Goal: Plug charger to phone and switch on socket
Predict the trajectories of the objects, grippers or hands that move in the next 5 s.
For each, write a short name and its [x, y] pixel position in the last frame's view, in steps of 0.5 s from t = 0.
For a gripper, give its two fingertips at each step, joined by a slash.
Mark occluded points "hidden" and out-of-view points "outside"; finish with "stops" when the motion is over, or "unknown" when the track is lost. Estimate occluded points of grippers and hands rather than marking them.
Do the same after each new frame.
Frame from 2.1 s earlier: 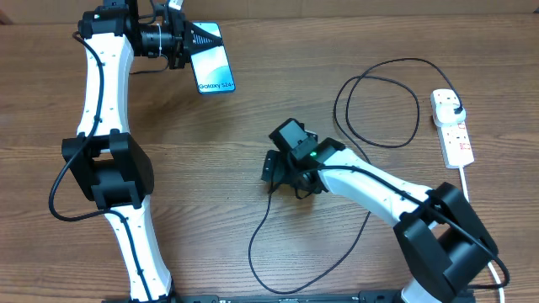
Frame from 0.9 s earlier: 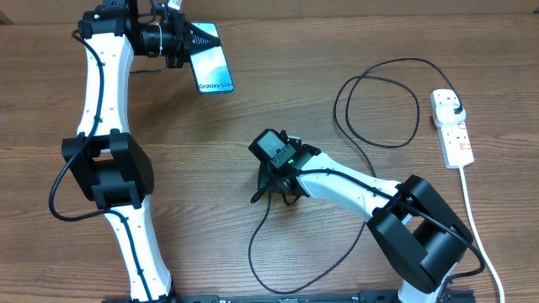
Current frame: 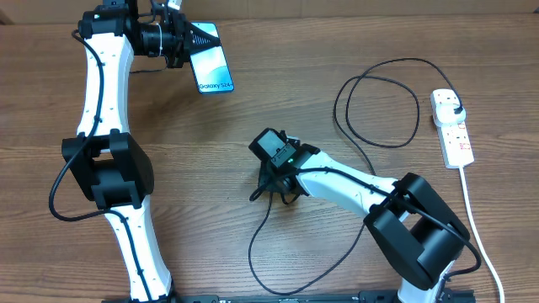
Galaxy smartphone: [211, 57] [211, 45] [220, 29] [223, 23] [227, 21] [240, 20] [221, 15] [223, 15] [238, 16] stops
black charger cable: [363, 154] [358, 150] [354, 141] stops
robot's left gripper: [218, 43]/[218, 42] [220, 27]/[220, 27] [231, 3]/[231, 3] outside outside outside outside outside outside outside outside
robot's right gripper: [275, 182]/[275, 182] [250, 132]/[250, 132] [239, 94]/[239, 94] [239, 85]/[239, 85] [240, 75]/[240, 75] [240, 74]/[240, 74] [248, 70]/[248, 70] [250, 67]/[250, 67] stops

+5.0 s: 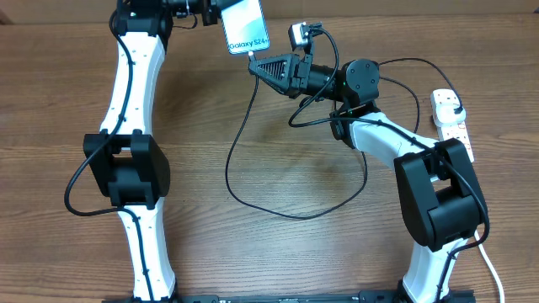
Galaxy smartphone: [243, 17] [244, 17] [245, 18] [245, 20] [235, 21] [212, 22] [223, 55] [243, 89] [262, 113] [272, 130] [274, 133]
black charger cable: [352, 138] [352, 138] [352, 138] [352, 138] [352, 138] [350, 139] [358, 140] [364, 141] [368, 146] [371, 152] [371, 153]
robot's left gripper: outside outside outside outside outside outside [222, 39]/[222, 39] [255, 73]/[255, 73] [271, 104]/[271, 104] [278, 122]/[279, 121] [277, 123]/[282, 120]
robot's right gripper: [252, 65]/[252, 65] [253, 65]/[253, 65] [253, 64]/[253, 64] [252, 65]/[252, 65] [258, 53]/[254, 70] [286, 95]/[297, 124] [335, 113]/[363, 136] [342, 111]/[374, 126] stops

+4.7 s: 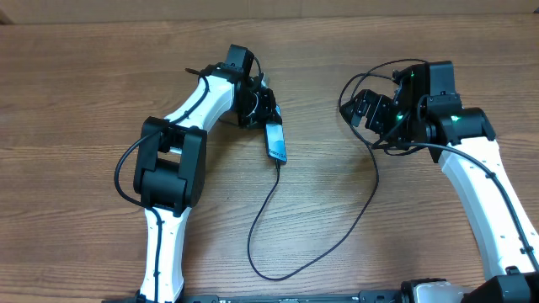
robot's left gripper: [279, 122]/[280, 121] [277, 123]/[282, 120] [274, 124]/[284, 120] [262, 130]/[283, 120] [252, 131]/[278, 121] [218, 131]/[255, 126] [164, 94]/[216, 88] [159, 94]/[213, 87] stops
robot's right gripper: [344, 111]/[377, 128] [344, 111]/[377, 128] [344, 111]/[377, 128] [344, 111]/[377, 128] [344, 111]/[377, 128] [344, 112]/[377, 130] [344, 112]/[377, 130] [350, 112]/[384, 129] [435, 98]/[465, 128] [459, 100]/[489, 129] [449, 99]/[478, 124]

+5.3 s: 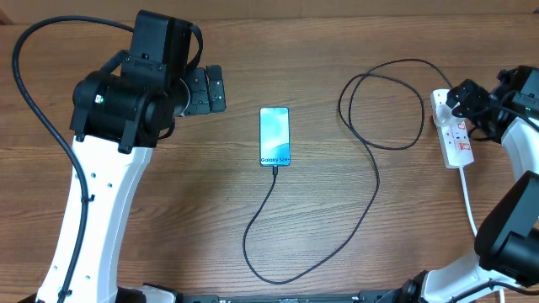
robot's right gripper: [451, 93]/[481, 116] [440, 100]/[468, 121] [436, 102]/[464, 122] [435, 103]/[463, 123] [435, 105]/[463, 124] [432, 104]/[460, 124] [431, 105]/[458, 124] [439, 106]/[468, 129] [468, 89]/[506, 117] [475, 91]/[515, 120] [464, 89]/[501, 118]

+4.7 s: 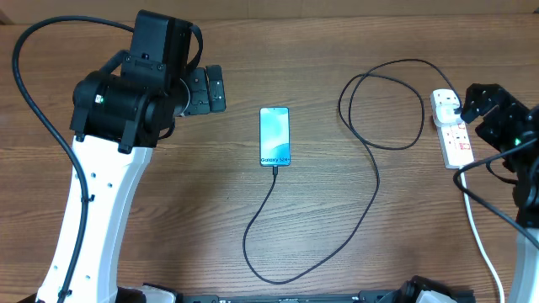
robot's left gripper: [159, 94]/[213, 87] [159, 94]/[213, 87] [159, 94]/[213, 87] [159, 94]/[213, 87] [159, 94]/[213, 87] [161, 91]/[214, 84] [155, 101]/[206, 93] [117, 131]/[164, 126] [111, 168]/[154, 159] [129, 185]/[168, 172] [131, 183]/[174, 175]
robot's right gripper: [472, 90]/[511, 119] [458, 91]/[494, 120] [454, 90]/[488, 118] stops

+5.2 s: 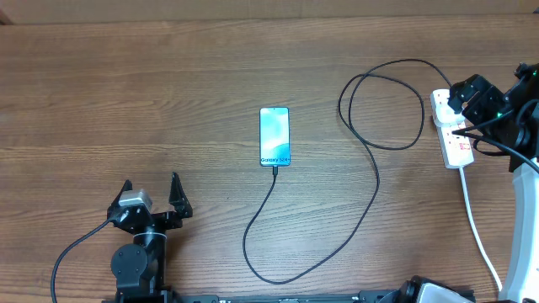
robot's right gripper: [454, 89]/[488, 118] [454, 89]/[488, 118] [454, 89]/[488, 118] [452, 79]/[488, 105] [417, 101]/[458, 106] [404, 150]/[444, 149] [395, 165]/[433, 168] stops

